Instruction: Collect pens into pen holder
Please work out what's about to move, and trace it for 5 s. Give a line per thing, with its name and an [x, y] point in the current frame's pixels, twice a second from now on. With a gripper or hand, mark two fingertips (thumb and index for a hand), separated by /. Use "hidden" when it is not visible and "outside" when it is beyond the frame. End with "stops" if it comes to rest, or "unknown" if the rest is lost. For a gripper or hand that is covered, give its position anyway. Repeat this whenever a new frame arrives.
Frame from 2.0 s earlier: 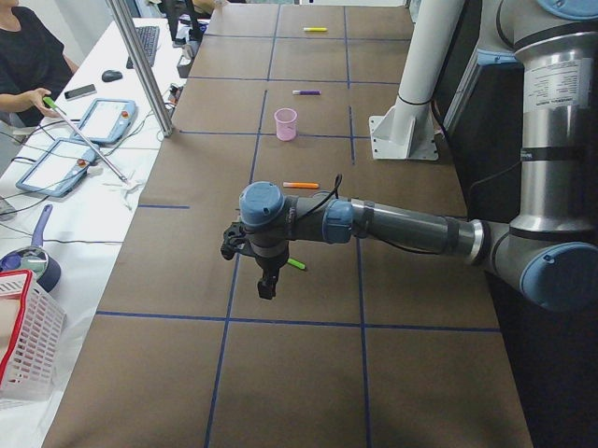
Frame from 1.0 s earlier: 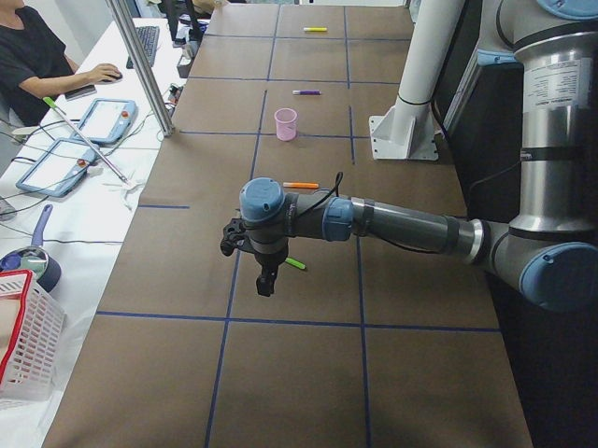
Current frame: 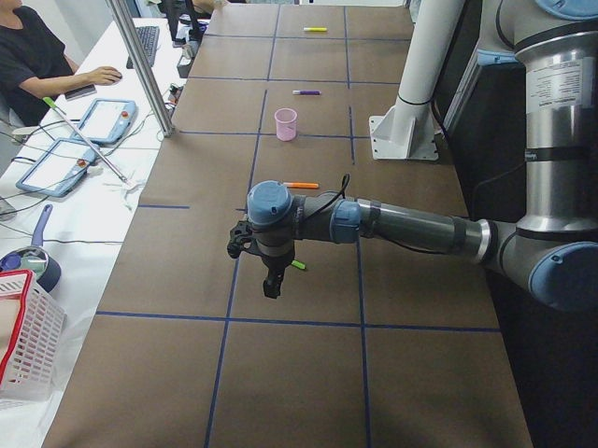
green highlighter pen: [287, 259] [287, 259] [287, 259] [287, 259] [287, 259] [287, 259] [287, 259] [288, 261] [283, 239] [273, 182] [271, 135]
robot's left gripper: [277, 293]/[287, 262] [276, 270]/[291, 245] [272, 256]/[288, 234] [270, 259]/[286, 240] [270, 261]/[286, 244] [273, 263]/[286, 248] [276, 263]/[287, 251] [278, 262]/[287, 253] [277, 240]/[280, 237] [264, 180]/[267, 177] [264, 129]/[267, 127]

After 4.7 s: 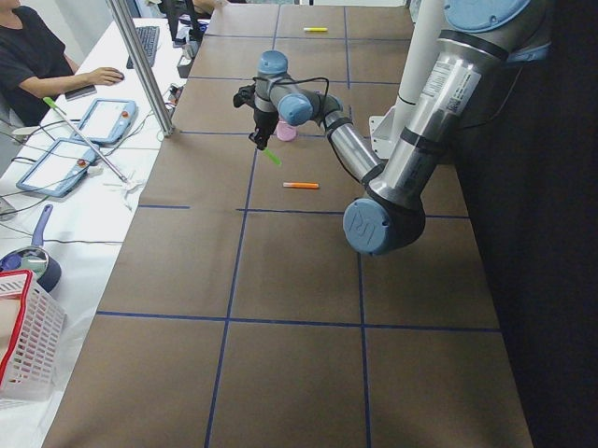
green highlighter pen: [268, 153] [274, 119] [277, 103] [279, 104] [283, 116] [284, 122] stops
robot's left gripper: [261, 151]/[264, 148] [270, 116]/[272, 113] [274, 97]/[276, 95] [276, 101]/[277, 99] [276, 105]/[282, 95] [272, 103]/[280, 89] [270, 108]/[278, 93] stops
robot's right gripper: [311, 5]/outside [311, 5]/outside [311, 5]/outside [311, 5]/outside [311, 7]/[309, 1] [314, 14]/[313, 7] [315, 20]/[315, 12] [314, 25]/[314, 18] [312, 30]/[312, 23] [313, 31]/[313, 26] [314, 31]/[314, 27]

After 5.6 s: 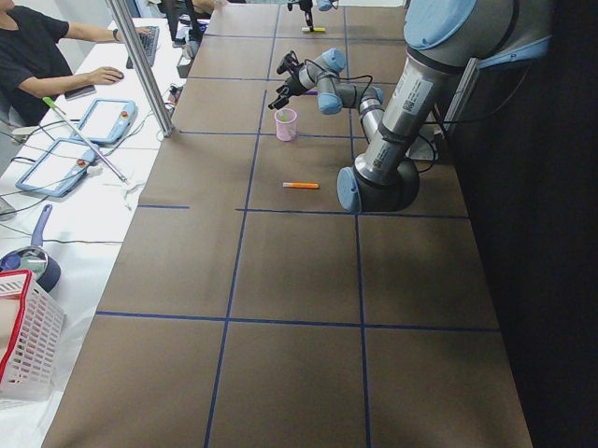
yellow highlighter pen: [313, 30] [301, 26] [290, 34] [280, 47] [278, 62] [277, 77] hidden hidden hidden hidden hidden
hand on the left: [114, 72]/[123, 75] [113, 72]/[123, 75] [113, 72]/[122, 74] [113, 72]/[122, 74] [113, 72]/[123, 74] [114, 72]/[124, 75] [114, 72]/[124, 75] [114, 72]/[125, 75] [114, 72]/[125, 75] [98, 72]/[107, 75] [80, 72]/[86, 76]
robot's left gripper: [270, 108]/[277, 93] [270, 106]/[277, 91] [269, 104]/[277, 89] [260, 115]/[268, 99] [256, 133]/[264, 115] [258, 138]/[266, 120] [260, 142]/[268, 124] [262, 146]/[269, 128] [266, 152]/[273, 134] [286, 168]/[290, 150] [294, 181]/[299, 165]
robot's right gripper: [312, 31]/[312, 29] [299, 27]/[299, 26] [284, 37]/[283, 36] [277, 59]/[276, 58] [278, 75]/[278, 73] [274, 84]/[274, 82] [280, 96]/[280, 94] [279, 102]/[279, 100] [280, 101]/[280, 96] [283, 87]/[284, 79] [282, 73]/[284, 65]

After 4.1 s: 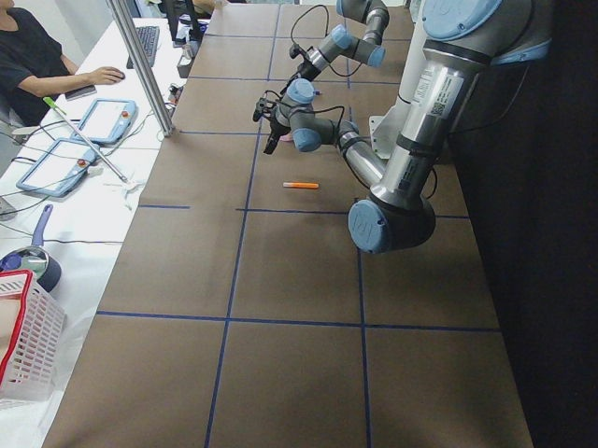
orange highlighter pen: [301, 185] [301, 185] [301, 185] [301, 185] [301, 185] [301, 185] [299, 179] [290, 150] [279, 127] [277, 116] [278, 110]
hand on the left: [114, 72]/[125, 75] [96, 72]/[104, 75] [78, 72]/[84, 76] [61, 66]/[64, 69] [47, 46]/[46, 44] [30, 35]/[28, 30] [19, 33]/[18, 26] [31, 44]/[29, 38] [38, 51]/[34, 47] stops
hand on the right: outside outside outside [62, 75]/[59, 83] [58, 70]/[54, 77] [51, 60]/[47, 65] [45, 54]/[42, 59] [51, 72]/[49, 82] [52, 68]/[49, 79] stops
robot's left gripper: [268, 154]/[274, 135] [287, 170]/[292, 152] [294, 182]/[299, 166] [291, 190]/[294, 175] [291, 189]/[293, 181] [292, 190]/[294, 184] [293, 186]/[294, 182] [283, 153]/[284, 149] [270, 120]/[271, 117] [271, 102]/[273, 99] [274, 100]/[276, 97]
robot's right gripper: [281, 100]/[281, 94] [283, 85]/[284, 77] [282, 72]/[285, 65] [283, 72]/[285, 64] [283, 72]/[286, 64] [283, 72]/[286, 64] [283, 72]/[285, 64] [283, 68]/[285, 61] [284, 64]/[286, 57] stops

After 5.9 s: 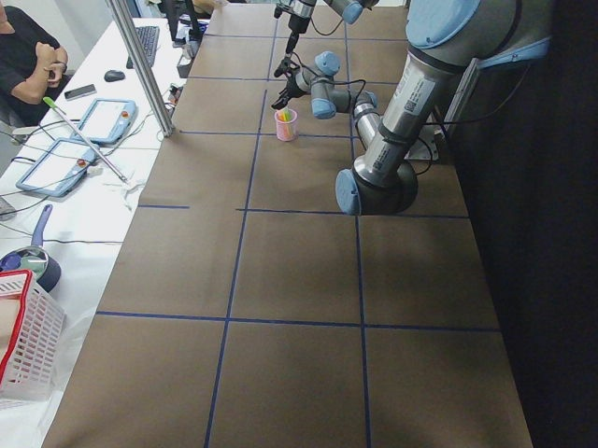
purple highlighter pen: [306, 92] hidden hidden hidden hidden hidden hidden hidden hidden [278, 86] hidden
hand on the left: [40, 48]/[37, 44] [39, 48]/[37, 44] [40, 48]/[37, 45] [41, 49]/[38, 46] [42, 50]/[39, 46] [42, 50]/[39, 47] [43, 51]/[40, 47] [45, 52]/[44, 49] [51, 53]/[54, 54] [57, 54]/[64, 59] [58, 63]/[66, 71]
robot's left gripper: [271, 108]/[280, 93] [268, 115]/[276, 99] [269, 119]/[276, 102] [269, 119]/[275, 101] [269, 119]/[276, 101] [269, 119]/[276, 101] [271, 120]/[278, 102] [272, 124]/[278, 105] [272, 140]/[278, 122] [271, 148]/[277, 129] [271, 148]/[277, 130]
robot's right gripper: [287, 67]/[290, 59] [290, 82]/[293, 72] [291, 91]/[294, 82] [297, 96]/[300, 86] [301, 97]/[303, 88] [303, 95]/[303, 92] [302, 93]/[302, 91] [299, 86]/[300, 84] [286, 81]/[287, 79] [278, 84]/[278, 82] [279, 90]/[279, 89]

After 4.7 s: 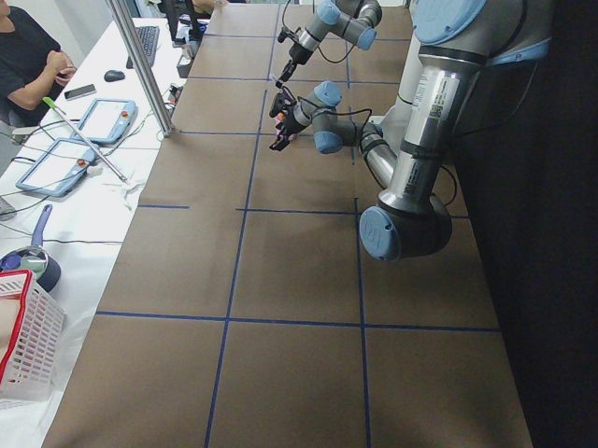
purple highlighter pen: [278, 86] hidden hidden hidden [285, 123] stops
hand on the left: [60, 54]/[69, 62] [56, 71]/[64, 79] [53, 89]/[58, 96] [50, 101]/[54, 108] stops
robot's left gripper: [271, 148]/[277, 130] [271, 148]/[277, 130] [271, 148]/[277, 129] [270, 156]/[277, 138] [264, 196]/[274, 180] [252, 236]/[263, 215] [236, 263]/[250, 239] [232, 289]/[247, 261] [258, 306]/[268, 273] [270, 310]/[279, 277] [269, 308]/[280, 276]
robot's right gripper: [277, 87]/[277, 85] [279, 94]/[280, 92] [278, 101]/[278, 98] [280, 96]/[282, 89] [277, 78]/[279, 70] [279, 54]/[278, 46] [281, 30]/[280, 21] [286, 7]/outside [296, 4]/outside stops

